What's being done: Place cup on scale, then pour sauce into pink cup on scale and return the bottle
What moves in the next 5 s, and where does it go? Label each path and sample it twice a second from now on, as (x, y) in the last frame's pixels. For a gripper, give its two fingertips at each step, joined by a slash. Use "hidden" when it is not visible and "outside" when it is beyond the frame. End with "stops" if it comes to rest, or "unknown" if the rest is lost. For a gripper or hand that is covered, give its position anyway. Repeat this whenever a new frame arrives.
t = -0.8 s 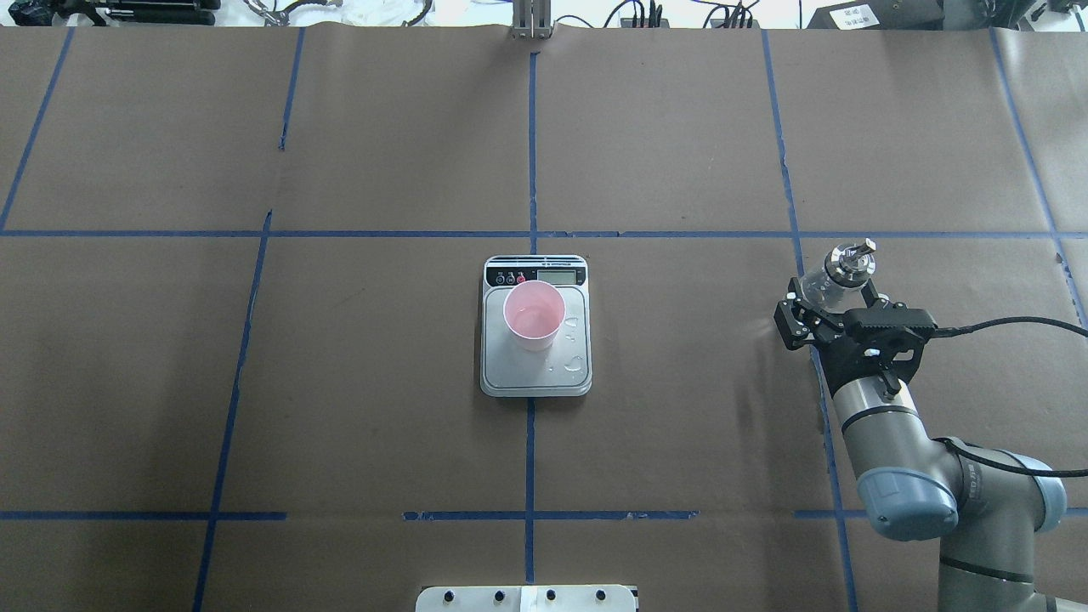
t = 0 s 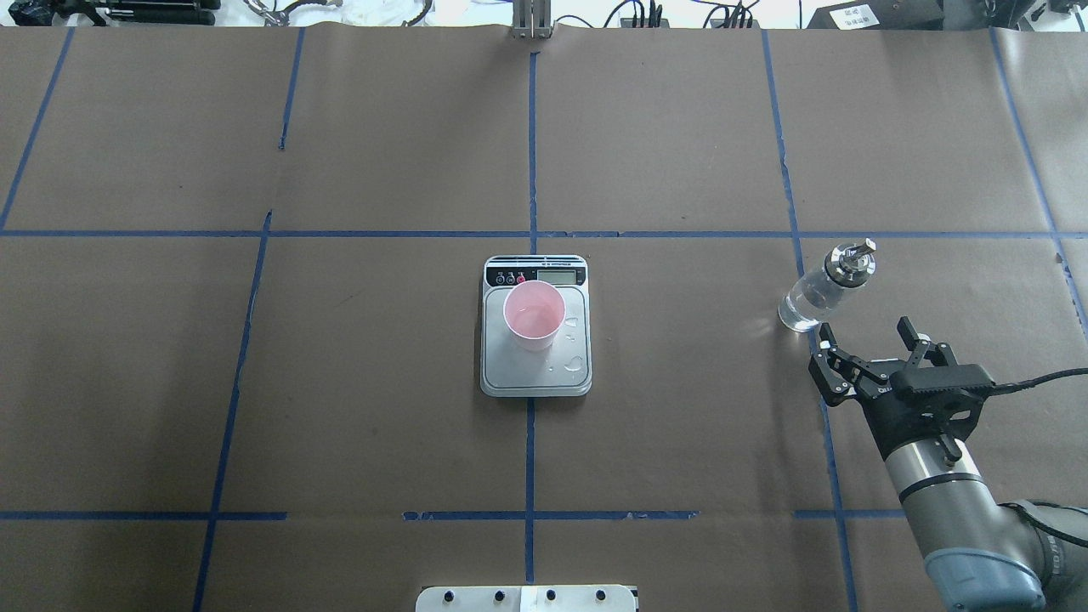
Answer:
robot's right gripper: (826, 325)/(898, 320) (850, 318)/(928, 310) (872, 284)/(956, 272) (932, 218)/(1023, 202) (1035, 176)/outside outside outside outside outside outside outside

